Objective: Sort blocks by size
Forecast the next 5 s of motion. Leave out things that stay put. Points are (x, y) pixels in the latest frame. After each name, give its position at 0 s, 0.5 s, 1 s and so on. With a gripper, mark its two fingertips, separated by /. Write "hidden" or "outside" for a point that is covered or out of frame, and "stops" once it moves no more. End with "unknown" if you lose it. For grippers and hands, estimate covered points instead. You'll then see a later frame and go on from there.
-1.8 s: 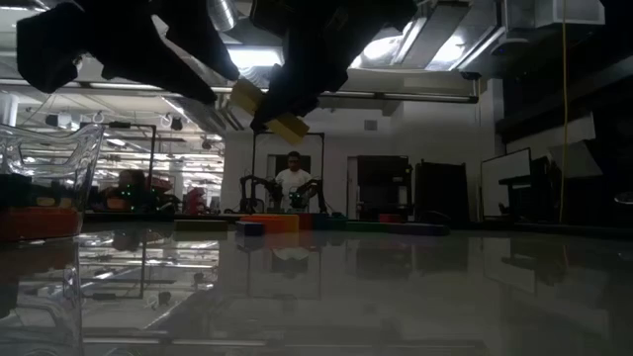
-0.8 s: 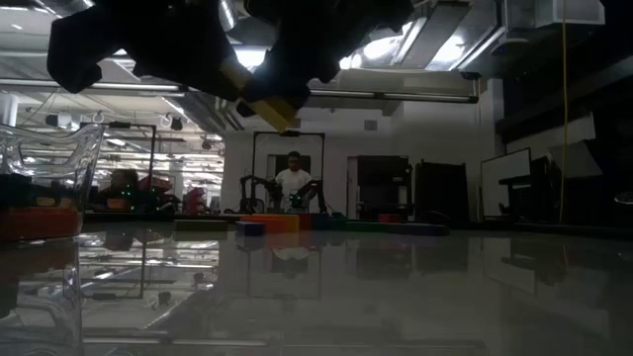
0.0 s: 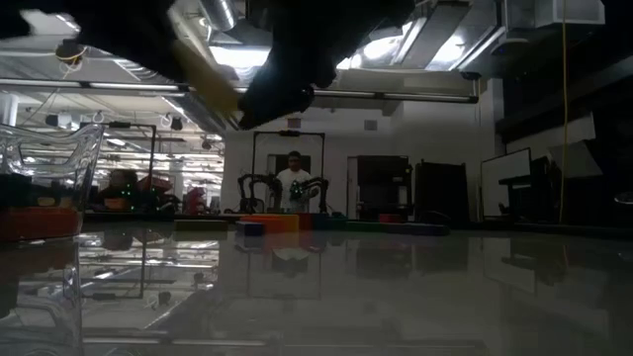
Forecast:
yellow block: (205, 79) (20, 56) hidden hidden hidden hidden hidden hidden hidden hidden hidden
dark blue flat block: (249, 228) (249, 228) (249, 228) (249, 228) (246, 224) (182, 196) (166, 230) (166, 230) (166, 230) (165, 226) (159, 212)
robot's left gripper: (195, 71)/(190, 74) (14, 44)/outside outside outside (38, 73)/(16, 61) (91, 81)/(81, 73) (115, 93)/(105, 87) stops
robot's right gripper: (241, 111)/(243, 127) (239, 178)/(260, 184) (241, 206)/(267, 210) (236, 231)/(264, 235) (247, 236)/(253, 236) (177, 160)/(185, 164) (158, 133)/(163, 135) (155, 159)/(178, 164) (161, 233)/(193, 230) (172, 235)/(187, 234) (171, 213)/(185, 213)

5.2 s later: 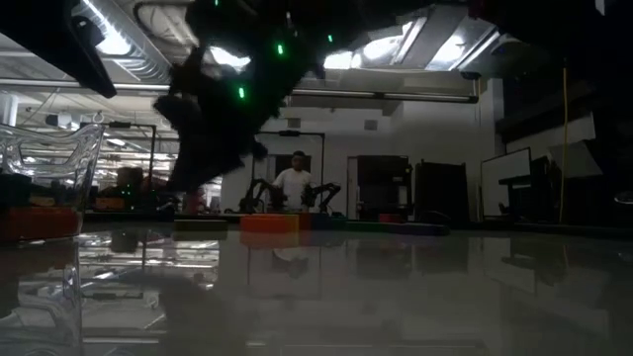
dark blue flat block: (153, 193) (154, 129) (144, 114) (137, 113) (74, 69) (18, 65) (20, 173) stops
robot's left gripper: (115, 93)/(104, 87) (134, 81)/(115, 87) (148, 71)/(132, 82) (124, 75)/(106, 80) (42, 44)/(6, 24) outside outside (136, 74)/(134, 66) (199, 134)/(202, 130) (200, 201)/(201, 203) (205, 221)/(208, 223)
robot's right gripper: (174, 190)/(185, 191) (176, 124)/(186, 128) (164, 113)/(174, 120) (158, 108)/(168, 117) (92, 53)/(104, 69) (33, 55)/(52, 67) (30, 67)/(65, 85) (225, 39)/(233, 52) (369, 16)/(364, 31) (462, 45)/(460, 48) (501, 113)/(502, 122)

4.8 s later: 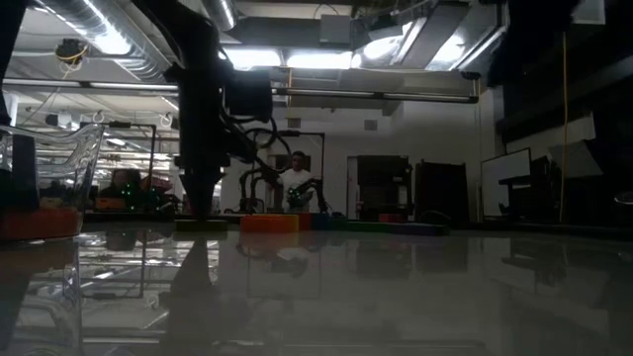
olive yellow flat block: (201, 225) (201, 225) (204, 199) (103, 82) hidden hidden hidden hidden hidden hidden hidden
red block: (391, 218) (391, 218) (391, 218) (391, 218) (391, 218) (391, 218) (391, 218) (389, 218) (381, 208) (395, 119) hidden
robot's left gripper: (201, 217)/(202, 220) (202, 235)/(203, 238) (210, 204)/(211, 203) (118, 97)/(116, 86) outside outside outside outside (15, 93)/outside (245, 83)/(240, 73) (266, 151)/(267, 149)
robot's right gripper: (490, 78)/(489, 88) (523, 167)/(528, 170) (437, 148)/(455, 154) (395, 187)/(415, 194) (373, 200)/(392, 203) (385, 205)/(406, 206) (381, 219)/(402, 221) (379, 230)/(394, 231) (368, 207)/(379, 210) (366, 121)/(372, 138) outside/(473, 25)

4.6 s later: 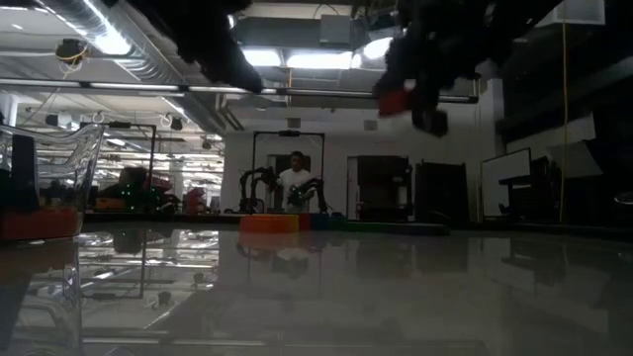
robot's left gripper: (259, 88)/(256, 81) (266, 155)/(267, 153) (266, 155)/(268, 154) (264, 157)/(269, 154) (267, 200)/(266, 203) (271, 208)/(264, 215) (274, 219)/(268, 227) (285, 208)/(279, 215) (276, 212)/(268, 219) (269, 217)/(261, 221) (271, 218)/(265, 220)
robot's right gripper: (374, 94)/(378, 114) outside/(532, 14) outside outside outside outside outside outside outside stops

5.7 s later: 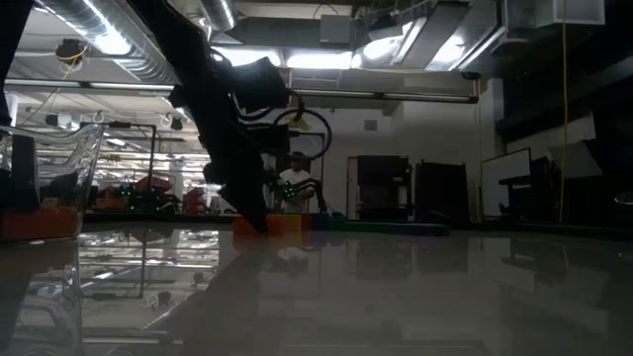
red block: hidden hidden hidden hidden hidden hidden hidden hidden (601, 247) (542, 243) (508, 240)
orange block: (258, 226) (263, 192) (188, 82) (42, 105) hidden hidden hidden hidden hidden hidden hidden
robot's left gripper: (266, 224)/(263, 228) (269, 215)/(266, 217) (237, 82)/(232, 72) (21, 75)/(6, 45) outside outside outside outside (45, 101)/(20, 65) (120, 52)/(92, 8) (168, 34)/outside
robot's right gripper: outside outside outside/(621, 92) (571, 97)/(560, 123) (626, 149)/(622, 152) outside outside outside (605, 241)/(605, 241) (523, 239)/(523, 239) (469, 225)/(469, 225)

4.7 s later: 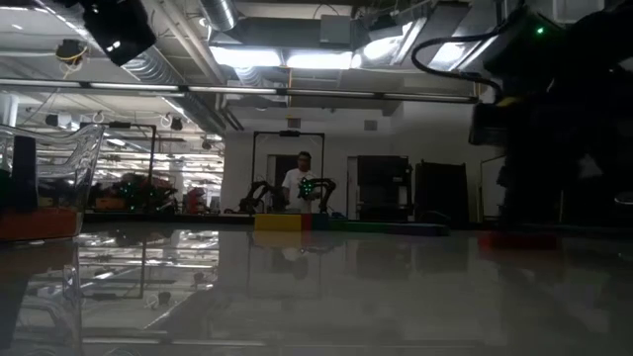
red block: (518, 241) (501, 239) (497, 238) (497, 238) (497, 238) (497, 238) (493, 229) (489, 220) hidden hidden hidden
robot's left gripper: (148, 38)/outside (188, 51)/(175, 23) (326, 43)/(330, 21) (411, 124)/(426, 115) (466, 181)/(487, 182) (462, 228)/(481, 232) (464, 237)/(472, 239) (437, 186)/(442, 186) (217, 41)/(209, 29) outside outside
robot's right gripper: (503, 241)/(503, 241) (448, 226)/(448, 226) (418, 140)/(418, 140) (458, 119)/(458, 119) (472, 127)/(471, 127) (472, 128)/(472, 128) (472, 128)/(472, 128) (461, 127)/(462, 130) (416, 123)/(426, 128) (410, 192)/(421, 192) (409, 233)/(419, 230)

